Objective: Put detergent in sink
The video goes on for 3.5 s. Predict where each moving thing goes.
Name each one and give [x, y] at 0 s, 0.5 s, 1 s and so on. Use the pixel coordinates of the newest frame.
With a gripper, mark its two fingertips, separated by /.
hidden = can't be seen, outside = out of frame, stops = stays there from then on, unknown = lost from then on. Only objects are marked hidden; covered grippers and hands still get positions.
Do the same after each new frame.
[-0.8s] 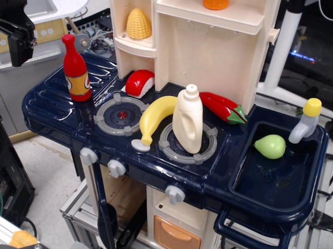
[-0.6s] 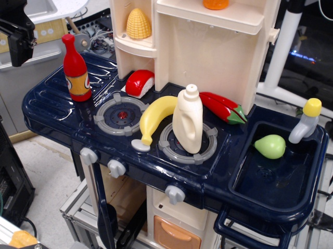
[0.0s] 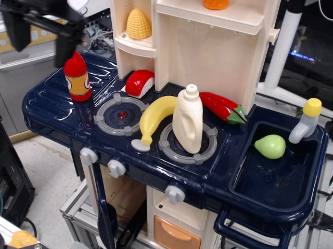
cream detergent bottle: [188, 120] [188, 120] [188, 120] [188, 120] [188, 120] [188, 120] [202, 119] [224, 119]
black robot gripper: [19, 50]/[59, 67] [95, 43]/[145, 53] [144, 58]/[190, 60] [167, 78]/[208, 77] [177, 97]/[217, 93] [177, 114]/[217, 109] [193, 117]/[225, 109] [220, 117]/[243, 105]

